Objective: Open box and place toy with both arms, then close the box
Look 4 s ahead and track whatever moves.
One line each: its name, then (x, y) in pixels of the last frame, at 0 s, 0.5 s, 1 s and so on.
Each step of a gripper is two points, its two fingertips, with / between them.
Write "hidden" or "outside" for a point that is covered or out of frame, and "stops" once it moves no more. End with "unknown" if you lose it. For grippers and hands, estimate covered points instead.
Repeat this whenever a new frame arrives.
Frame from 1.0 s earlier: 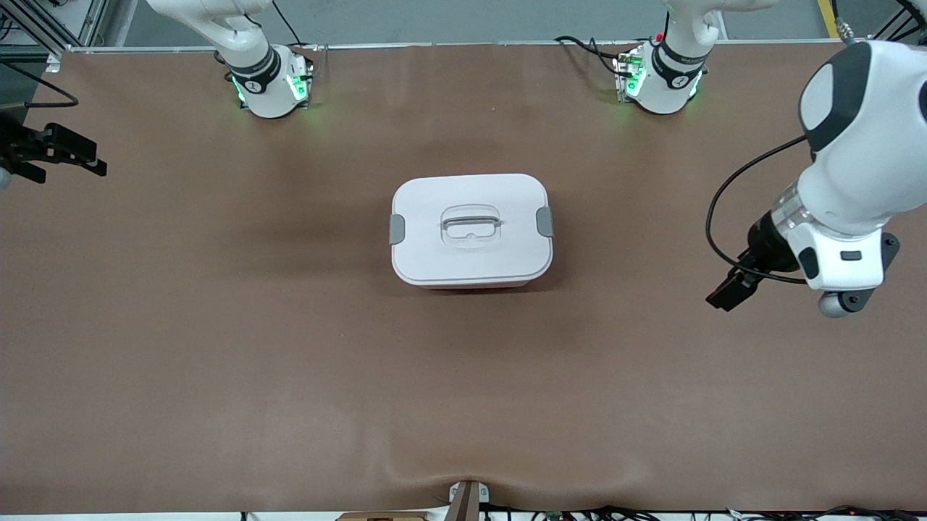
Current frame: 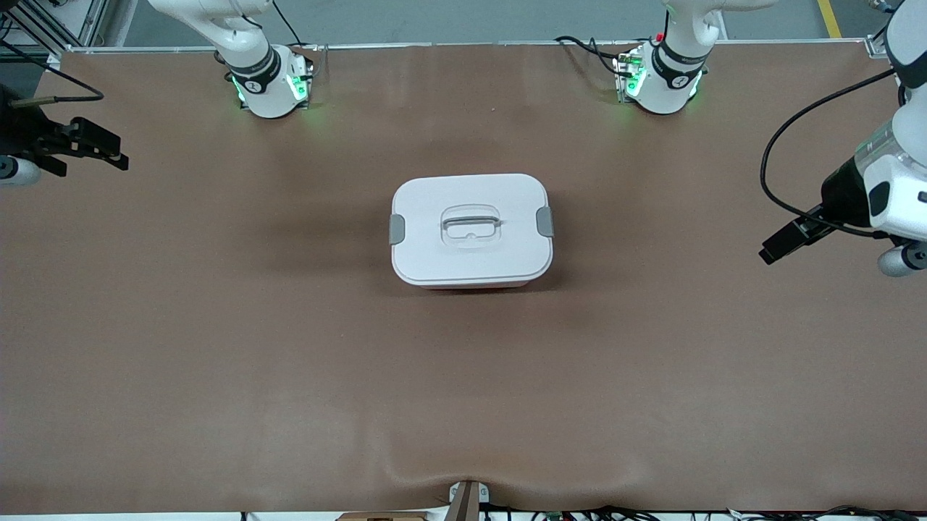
robot's left gripper: (767, 258)/(814, 233) (781, 213)/(837, 193) (791, 180)/(854, 169) (790, 156)/(856, 149) (796, 156)/(863, 152) (796, 160)/(863, 156) (801, 175)/(866, 170) (822, 180)/(887, 173) (820, 181)/(885, 174)

